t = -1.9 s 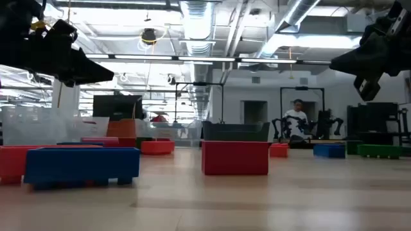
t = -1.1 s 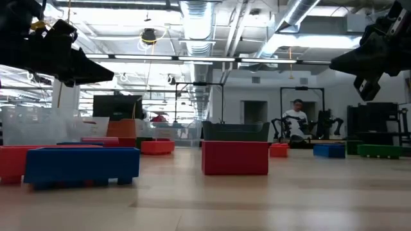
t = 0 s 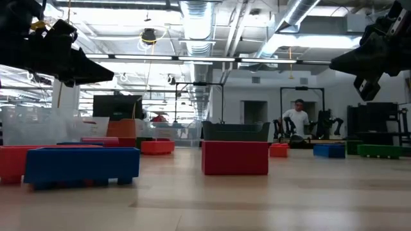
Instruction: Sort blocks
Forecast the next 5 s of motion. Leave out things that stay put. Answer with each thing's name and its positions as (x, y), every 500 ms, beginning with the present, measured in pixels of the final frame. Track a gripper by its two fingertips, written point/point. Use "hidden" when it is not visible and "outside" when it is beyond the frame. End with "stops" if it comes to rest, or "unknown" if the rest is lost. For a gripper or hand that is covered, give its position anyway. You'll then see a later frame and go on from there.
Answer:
robot's left gripper: (111, 81)/(112, 79) (111, 81)/(112, 79) (111, 81)/(112, 79) (111, 81)/(112, 79) (114, 71)/(115, 62) (114, 71)/(115, 61) (115, 65)/(116, 54) (122, 49)/(123, 38) (128, 38)/(130, 28) (112, 36)/(115, 28) (107, 43)/(111, 36)
robot's right gripper: (332, 65)/(330, 68) (332, 65)/(330, 68) (332, 65)/(330, 68) (328, 64)/(327, 67) (321, 46)/(321, 50) (322, 46)/(321, 49) (317, 47)/(317, 50) (292, 41)/(292, 44) (255, 44)/(256, 48) (228, 91)/(227, 97) (220, 133)/(214, 134)

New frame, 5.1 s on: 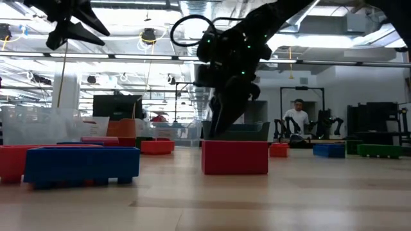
small green block: hidden hidden (217, 129) (225, 101) hidden hidden hidden hidden hidden hidden hidden
dark green block: (354, 148) (354, 148) (354, 148) (354, 148) (354, 148) (354, 148) (354, 148) (354, 148) (354, 148) (297, 102) (241, 104)
robot's left gripper: (106, 44)/(111, 36) (102, 49)/(106, 41) (101, 49)/(105, 42) (100, 54)/(105, 47) (104, 65)/(109, 58) stops
robot's right gripper: (218, 136)/(212, 136) (220, 155)/(212, 152) (216, 152)/(213, 151) (230, 106)/(232, 107) (244, 123)/(249, 123) (272, 100)/(277, 103) (341, 123)/(345, 124) (352, 139)/(353, 135) (361, 153)/(360, 151) (300, 108)/(300, 109) (236, 112)/(238, 113)

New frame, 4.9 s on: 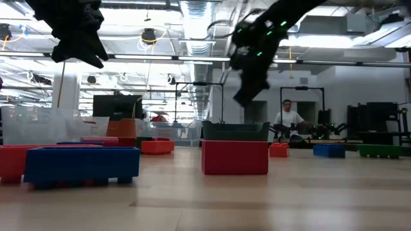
long green studded brick: (380, 151) (380, 151) (380, 151) (380, 151) (380, 151) (336, 139) (286, 125) (235, 110) hidden hidden hidden
blue studded brick: (329, 151) (329, 151) (329, 151) (329, 151) (329, 151) (323, 150) (315, 150) (307, 150) stops
red cylinder block: (119, 145) (119, 145) (119, 145) (119, 145) (119, 145) (119, 145) (119, 145) (119, 145) (119, 145) (119, 145) (109, 145)
robot's left gripper: (104, 66)/(108, 60) (104, 66)/(108, 59) (104, 65)/(107, 59) (102, 65)/(105, 58) (102, 65)/(105, 58) (102, 65)/(105, 58) (102, 65)/(104, 58) (101, 64)/(105, 57) (98, 93)/(98, 87) (134, 120)/(136, 117) (118, 140)/(116, 140)
robot's right gripper: (239, 106)/(240, 107) (239, 127)/(245, 127) (287, 98)/(290, 101) (381, 127)/(378, 128) (368, 140)/(366, 138) (390, 161)/(382, 156) (307, 126)/(308, 126) (225, 107)/(230, 108) (232, 112)/(241, 113) (231, 67)/(235, 72) (234, 50)/(239, 56)

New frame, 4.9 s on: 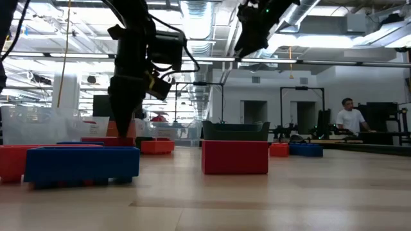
red cylinder block: (117, 145) (87, 146) (55, 146) (23, 147) (2, 148) (2, 147) (1, 146) (1, 145) (28, 126) (100, 92) (111, 102)
robot's left gripper: (120, 136)/(119, 136) (114, 141)/(113, 142) (123, 112)/(122, 111) (59, 98)/(25, 89) (14, 118)/outside (4, 131)/outside outside outside (41, 131)/(22, 130) (127, 93)/(128, 93) (115, 99)/(121, 100)
robot's right gripper: (235, 51)/(239, 57) (233, 49)/(238, 56) (233, 49)/(238, 55) (240, 56)/(246, 61) (239, 55)/(244, 60) (238, 54)/(243, 60) (238, 54)/(243, 60) (239, 55)/(243, 60) (238, 54)/(243, 60) (239, 55)/(244, 60) (227, 43)/(231, 50)

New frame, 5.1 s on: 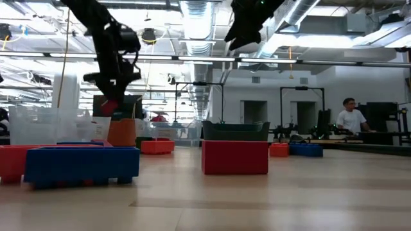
red wedge block: (101, 146) (101, 146) (101, 146) (101, 146) (101, 146) (101, 146) (116, 130) (132, 114) (145, 101) hidden hidden
robot's left gripper: (115, 103)/(122, 104) (110, 116)/(120, 117) (136, 83)/(137, 79) (126, 106)/(118, 103) (112, 130)/(94, 130) (106, 139)/(83, 137) (98, 148)/(78, 147) (113, 134)/(104, 134) (134, 101)/(135, 101) (121, 84)/(124, 83) (111, 113)/(116, 112)
robot's right gripper: (225, 42)/(230, 49) (227, 43)/(232, 51) (231, 48)/(236, 54) (231, 48)/(236, 54) (229, 46)/(233, 52) (228, 45)/(233, 52) (228, 45)/(233, 52) (229, 46)/(233, 52) (236, 50)/(241, 56) (227, 43)/(231, 51) (217, 56)/(224, 64)

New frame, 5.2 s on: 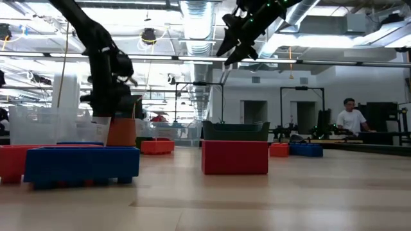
small red block: (162, 144) (162, 144) (162, 144) (162, 144) (162, 144) (162, 140) (160, 123) (158, 105) hidden hidden hidden
robot's left gripper: (105, 123)/(110, 123) (105, 123)/(114, 123) (134, 100)/(142, 96) (149, 111)/(162, 108) (151, 132)/(167, 132) (155, 139)/(173, 139) (155, 147)/(166, 148) (167, 116)/(175, 114) (133, 92)/(140, 91) (115, 117)/(121, 118) (114, 115)/(124, 116)

